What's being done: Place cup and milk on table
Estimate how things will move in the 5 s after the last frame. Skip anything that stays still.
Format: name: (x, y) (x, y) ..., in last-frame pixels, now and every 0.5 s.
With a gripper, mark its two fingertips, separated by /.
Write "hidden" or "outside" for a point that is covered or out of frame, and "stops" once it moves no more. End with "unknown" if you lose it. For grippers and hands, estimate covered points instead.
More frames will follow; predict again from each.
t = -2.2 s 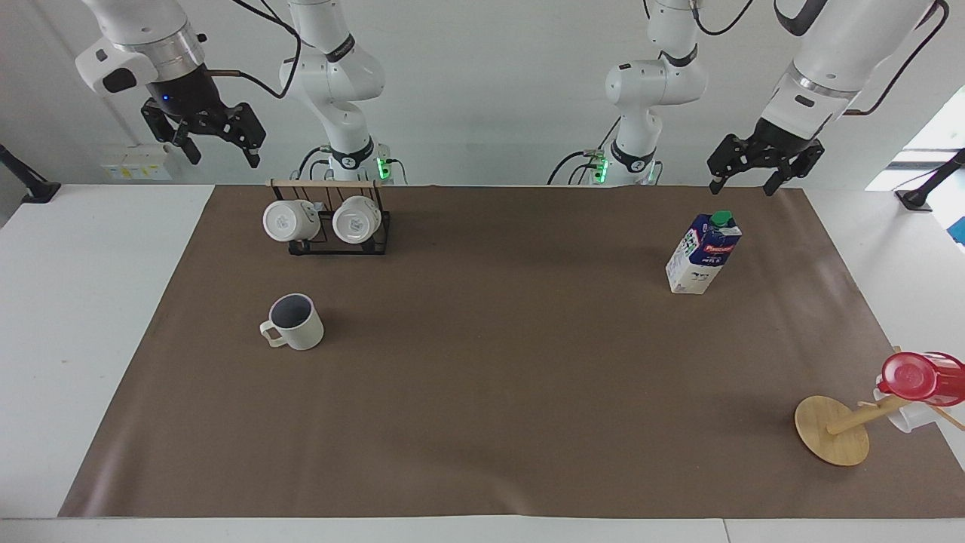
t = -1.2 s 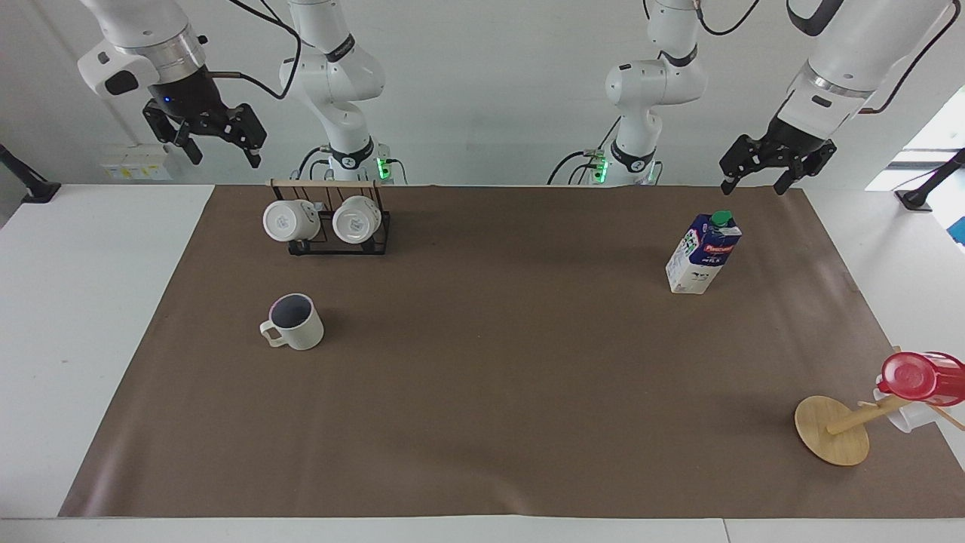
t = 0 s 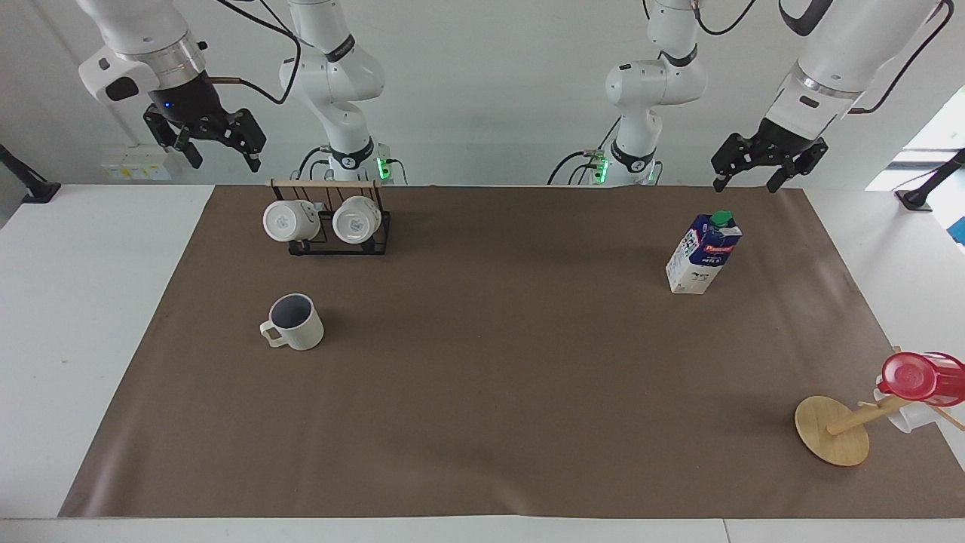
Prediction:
white mug with dark interior: (296, 321) (296, 321) (296, 321) (296, 321) (296, 321) (295, 321) (295, 320) (313, 313) (357, 296) (404, 282) (442, 278)
robot's left gripper: (721, 188)/(770, 188) (715, 187)/(766, 187) (720, 186)/(770, 186) (724, 186)/(774, 186) (724, 186)/(774, 186) (720, 185)/(770, 185) (716, 180)/(766, 180) (720, 179)/(771, 185) (711, 193)/(759, 198) (706, 205)/(753, 209) (703, 208)/(749, 212)
robot's right gripper: (199, 164)/(254, 168) (220, 203)/(274, 205) (275, 288)/(324, 287) (289, 308)/(333, 303) (291, 312)/(332, 306) (310, 313)/(316, 312) (312, 313)/(314, 312) (325, 304)/(327, 304) (377, 291)/(379, 291) (429, 275)/(431, 275) (467, 275)/(469, 275)

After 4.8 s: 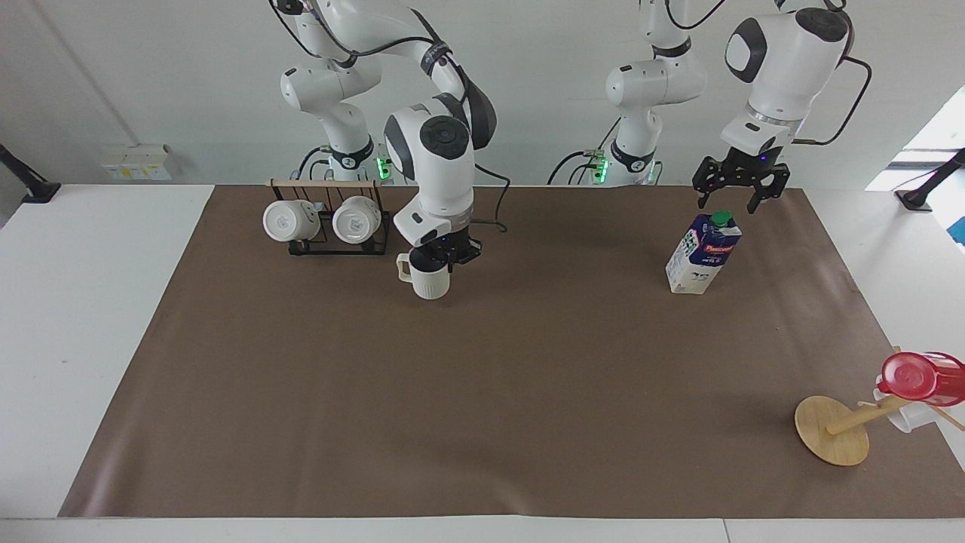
white mug with dark interior: (428, 275) (458, 282) stops
blue and white milk carton: (701, 253) (701, 253) (701, 253) (701, 253) (701, 253) (701, 253) (701, 253) (702, 254) (697, 249) (654, 237) (594, 239)
robot's left gripper: (704, 206)/(750, 210) (704, 210)/(750, 214) (701, 215)/(747, 219) (698, 220)/(742, 224) (695, 224)/(739, 228) (694, 227)/(738, 231) (695, 230)/(732, 233) (700, 232)/(725, 235) (706, 226)/(731, 228) (654, 212)/(678, 212) (591, 215)/(614, 213)
robot's right gripper: (447, 270)/(449, 271) (477, 280)/(479, 280) (479, 279)/(481, 279) (480, 275)/(482, 275) (467, 273)/(494, 272) (441, 247)/(485, 247) (362, 226)/(410, 229) (263, 213)/(312, 217) (215, 201)/(267, 206) (200, 186)/(256, 191) (204, 179)/(259, 183)

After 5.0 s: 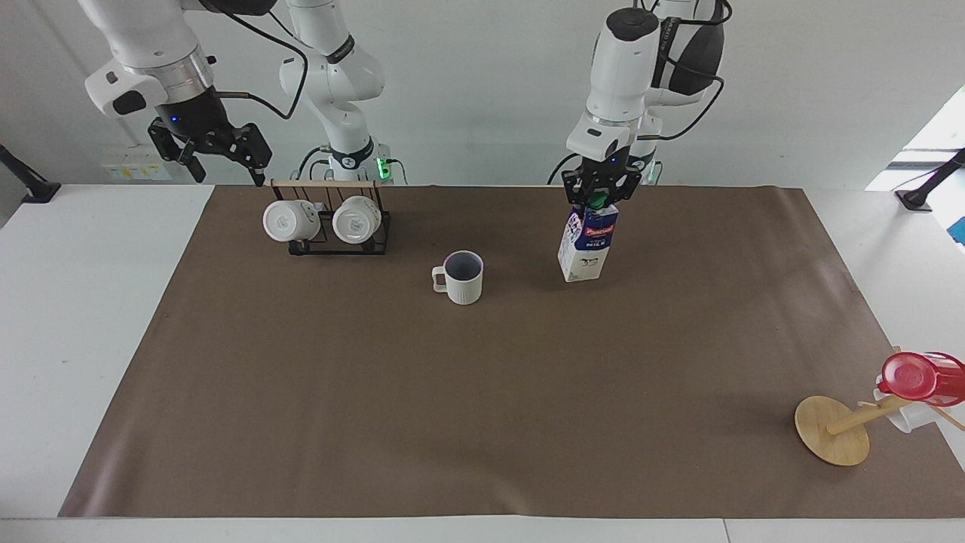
blue and white milk carton: (588, 240) (564, 261) (544, 267) stops
robot's left gripper: (584, 217)/(608, 215) (557, 240)/(580, 238) (536, 249)/(558, 247) (532, 249)/(554, 247) (524, 247)/(561, 245) (526, 238)/(570, 234) (583, 215)/(632, 212) (678, 204)/(730, 201) (696, 199)/(748, 195) (708, 199)/(760, 194) (712, 196)/(763, 193)

